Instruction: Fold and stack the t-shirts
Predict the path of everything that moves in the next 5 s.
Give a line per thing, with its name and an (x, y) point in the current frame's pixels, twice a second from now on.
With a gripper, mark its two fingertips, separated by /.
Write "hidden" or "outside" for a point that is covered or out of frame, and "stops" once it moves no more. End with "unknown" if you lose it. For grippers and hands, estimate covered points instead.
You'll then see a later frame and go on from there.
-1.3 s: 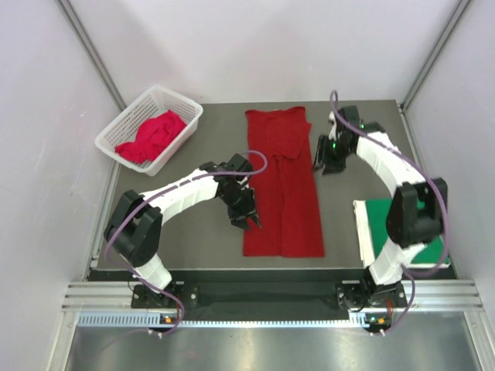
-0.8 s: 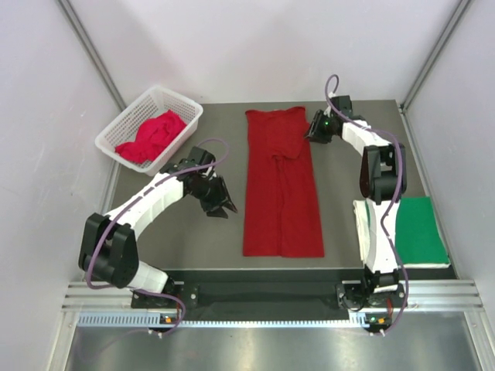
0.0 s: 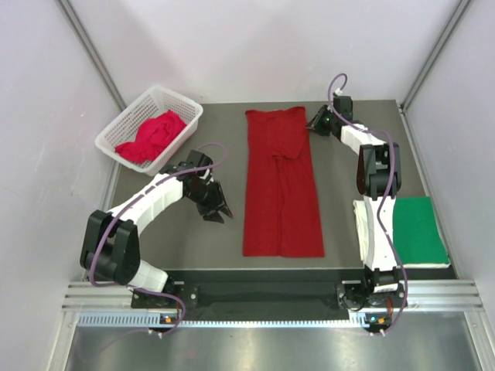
robot's left gripper: (224, 221)/(232, 217) (224, 223)/(232, 219) (223, 228)/(231, 224) (223, 228)/(231, 224) (223, 228)/(231, 224) (222, 228)/(230, 224) (223, 227)/(230, 223) (235, 217)/(241, 213) (234, 241)/(245, 235) (241, 253)/(250, 248) (249, 258)/(249, 258)
robot's right gripper: (306, 127)/(309, 128) (309, 128)/(309, 128) (300, 125)/(300, 125) (282, 129)/(284, 129) (292, 118)/(292, 118) (289, 137)/(289, 137) (293, 139)/(293, 139) (309, 142)/(312, 143) (318, 225)/(324, 227) (321, 249)/(329, 251) (322, 255)/(322, 255)

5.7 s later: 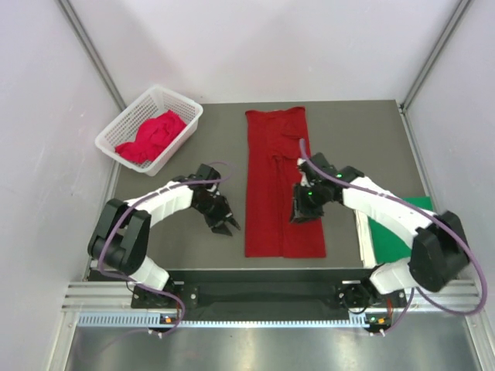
robot's left gripper: (233, 234)/(240, 229) (225, 232)/(232, 226) (225, 234)/(231, 229) (224, 234)/(231, 229) (224, 234)/(231, 229) (225, 236)/(234, 228) (238, 244)/(248, 237) (240, 254)/(251, 248) (244, 256)/(251, 252) (248, 255)/(248, 255) (247, 256)/(247, 256)
robot's right gripper: (291, 221)/(297, 222) (270, 240)/(275, 240) (276, 250)/(281, 250) (279, 251)/(279, 251) (283, 251)/(283, 251) (284, 250)/(285, 250) (287, 237)/(293, 237) (319, 239)/(328, 241) (323, 254)/(329, 256) (324, 253)/(324, 253) (320, 257)/(320, 257)

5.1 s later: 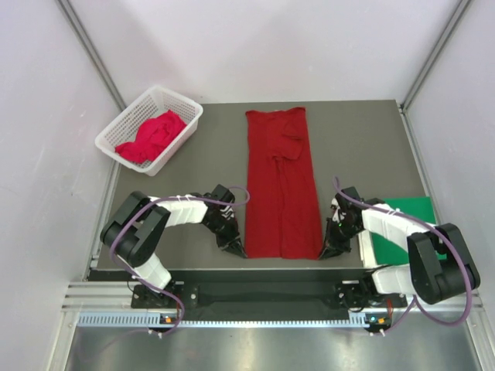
dark red t-shirt: (282, 185) (282, 188) (282, 188) (280, 173) (279, 158) (279, 155) (279, 155) (279, 153) stops
robot's left gripper: (246, 256)/(246, 256) (247, 259)/(247, 259) (249, 254)/(249, 254) (253, 209)/(253, 209) (252, 163)/(252, 163) (254, 157)/(254, 157) (248, 159)/(248, 159) (252, 142)/(252, 142) (248, 140)/(248, 140) (247, 143)/(248, 140) (238, 157)/(244, 151)
robot's right gripper: (320, 257)/(320, 257) (320, 260)/(320, 260) (320, 254)/(320, 254) (311, 217)/(311, 217) (307, 169)/(307, 169) (311, 161)/(311, 161) (310, 160)/(310, 160) (309, 148)/(309, 148) (311, 147)/(311, 147) (306, 142)/(308, 143) (314, 154)/(320, 156)

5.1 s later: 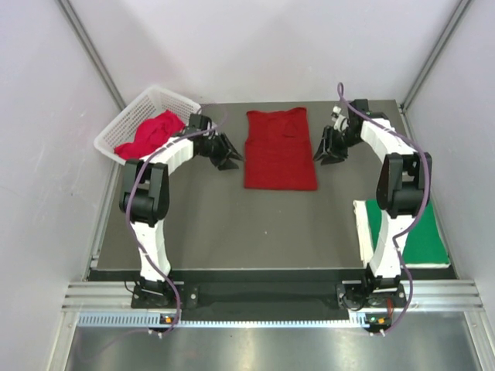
dark red t-shirt: (279, 150) (279, 150) (279, 150) (279, 150) (279, 150) (280, 152) (281, 157) (282, 162) (284, 165) stops
robot's left gripper: (238, 166)/(244, 160) (244, 177)/(250, 172) (249, 180)/(254, 177) (248, 183)/(253, 179) (244, 184)/(249, 181) (248, 182)/(248, 182) (245, 190)/(245, 190) (244, 198)/(244, 198) (244, 199)/(244, 199) (237, 204)/(241, 201) (265, 142)/(268, 140)
robot's right gripper: (314, 161)/(321, 164) (311, 172)/(317, 174) (310, 180)/(316, 182) (309, 182)/(313, 184) (309, 182)/(313, 184) (310, 182)/(312, 183) (313, 187)/(313, 187) (314, 200)/(314, 200) (316, 200)/(316, 200) (318, 205)/(318, 205) (315, 202)/(319, 204)

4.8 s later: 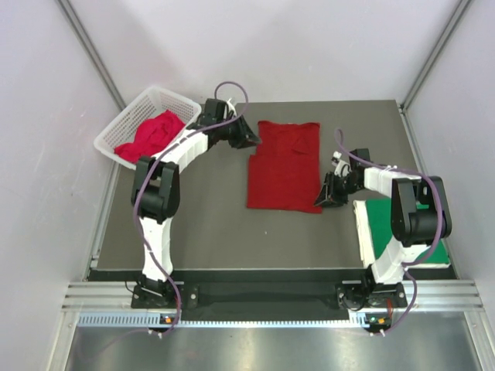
robot's left gripper: (258, 144)/(261, 142) (273, 148)/(275, 146) (269, 147)/(270, 146) (268, 148)/(269, 146) (267, 148)/(269, 146) (266, 149)/(268, 148) (265, 150)/(267, 148) (264, 150)/(265, 149) (262, 152)/(264, 151) (258, 156)/(264, 151) (243, 179)/(250, 174)
robot's right gripper: (315, 204)/(319, 206) (317, 203)/(319, 203) (318, 204)/(318, 204) (319, 207)/(319, 207) (316, 206)/(319, 207) (315, 204)/(320, 206) (319, 205)/(319, 205) (321, 206)/(321, 206) (321, 207)/(321, 207) (322, 214)/(329, 218) (320, 209)/(326, 216)

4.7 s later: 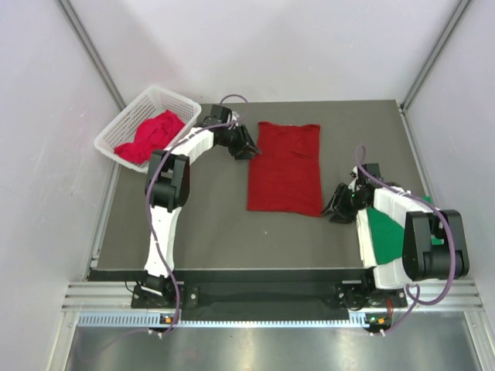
robot's left gripper: (254, 158)/(260, 153) (241, 189)/(248, 184) (249, 213)/(257, 207) (249, 214)/(259, 208) (250, 208)/(250, 208) (245, 217)/(250, 214) (254, 170)/(259, 167) (265, 156)/(268, 153) (269, 148)/(272, 145) (268, 153)/(272, 150) (268, 153)/(271, 150)
robot's right gripper: (322, 214)/(330, 219) (317, 206)/(323, 212) (316, 209)/(322, 215) (317, 209)/(324, 216) (321, 214)/(321, 214) (324, 219)/(326, 220) (327, 204)/(336, 208) (321, 170)/(329, 173) (313, 171)/(319, 173) stops

